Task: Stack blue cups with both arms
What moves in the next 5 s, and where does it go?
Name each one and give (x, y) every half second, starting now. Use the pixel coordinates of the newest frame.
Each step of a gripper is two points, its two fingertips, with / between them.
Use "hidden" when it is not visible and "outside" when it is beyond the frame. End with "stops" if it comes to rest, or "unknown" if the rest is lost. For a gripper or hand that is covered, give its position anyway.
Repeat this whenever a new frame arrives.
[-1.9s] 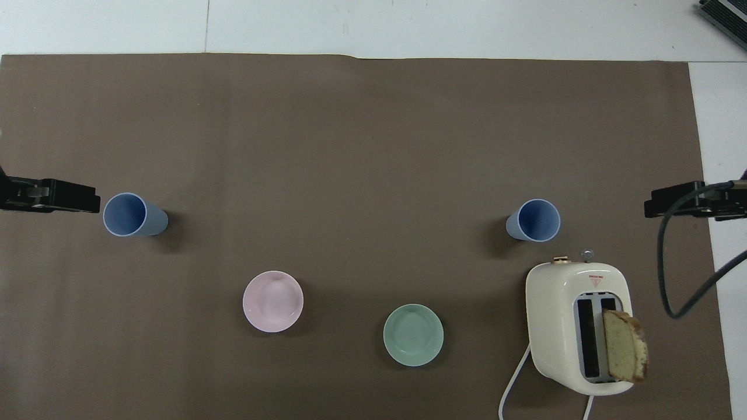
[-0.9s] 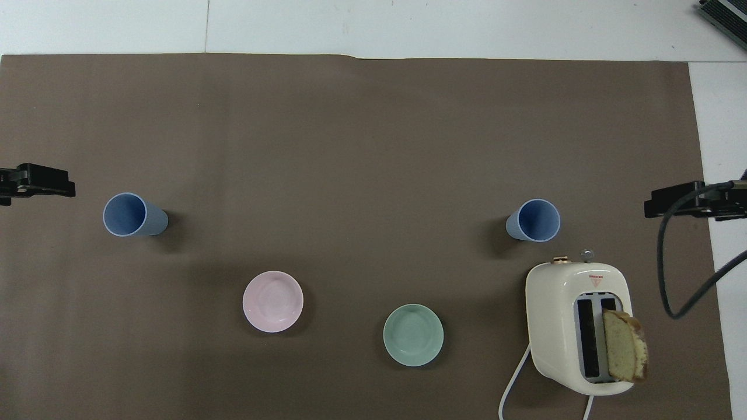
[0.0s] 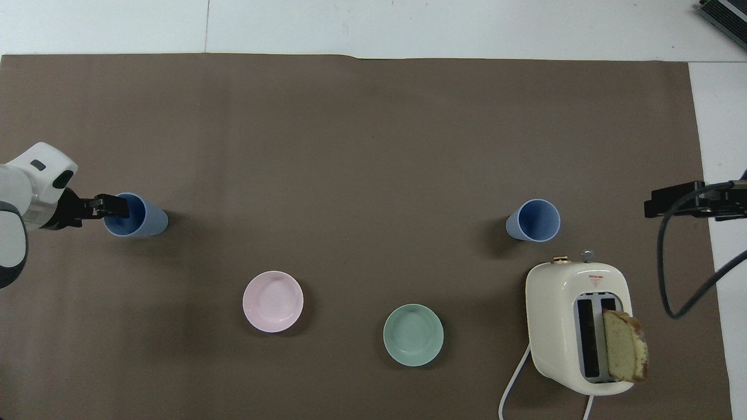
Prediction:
blue cup: (134, 216) (135, 210) (140, 179) (179, 156) (294, 176) (341, 191) (348, 203) stops
robot's left gripper: (124, 212)/(79, 221) (117, 213)/(104, 216) (108, 179)/(106, 180) (186, 159)/(183, 160) (295, 184)/(292, 185) (327, 194)/(325, 195) (331, 206)/(329, 206) (340, 200)/(315, 206) (304, 171)/(258, 184) (206, 168)/(153, 177) (147, 183)/(90, 183)
robot's right gripper: (715, 212)/(649, 209) (715, 212)/(649, 209) (715, 212)/(649, 209) (715, 212)/(649, 209) (715, 212)/(649, 209) (715, 212)/(649, 209) (715, 212)/(649, 209) (721, 213)/(655, 209) (700, 212)/(636, 209) (585, 201)/(529, 198) (551, 203)/(504, 199)

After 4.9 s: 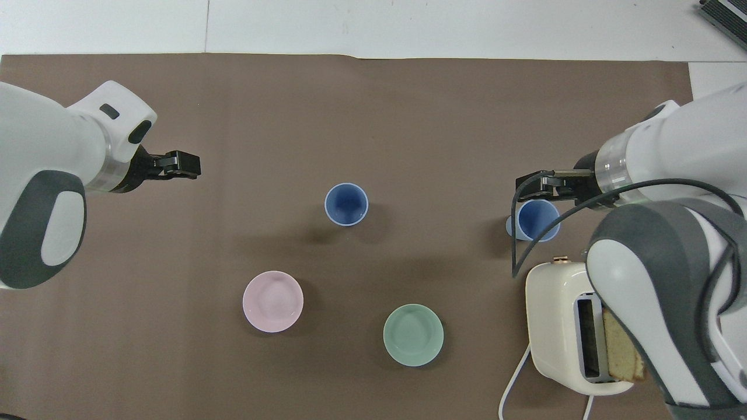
blue cup: (533, 220) (533, 220) (533, 220) (533, 220) (533, 220) (533, 220) (520, 207) (461, 186) (381, 197) (344, 206) (340, 207)
robot's left gripper: (161, 180)/(105, 182) (114, 195)/(52, 193) (76, 205)/(3, 202) (62, 206)/outside stops
robot's right gripper: (555, 201)/(507, 198) (577, 209)/(532, 205) (589, 226)/(544, 223) (589, 223)/(546, 221) (576, 224)/(536, 222) (554, 224)/(544, 224) (541, 210)/(539, 210) (479, 192)/(477, 192) (400, 198)/(398, 198) (363, 213)/(360, 213) (370, 204)/(368, 204)

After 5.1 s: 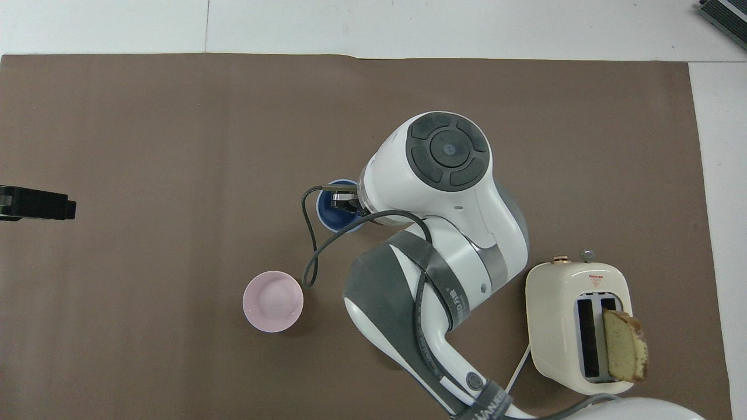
robot's right gripper: (370, 202)/(368, 202) (369, 202)/(366, 201) (370, 202)/(368, 202) (379, 205)/(359, 203) (399, 199)/(353, 194) (491, 172)/(439, 170) (593, 160)/(534, 170) (648, 173)/(584, 177) (653, 183)/(589, 184) (660, 183)/(597, 183) (670, 183)/(605, 183)

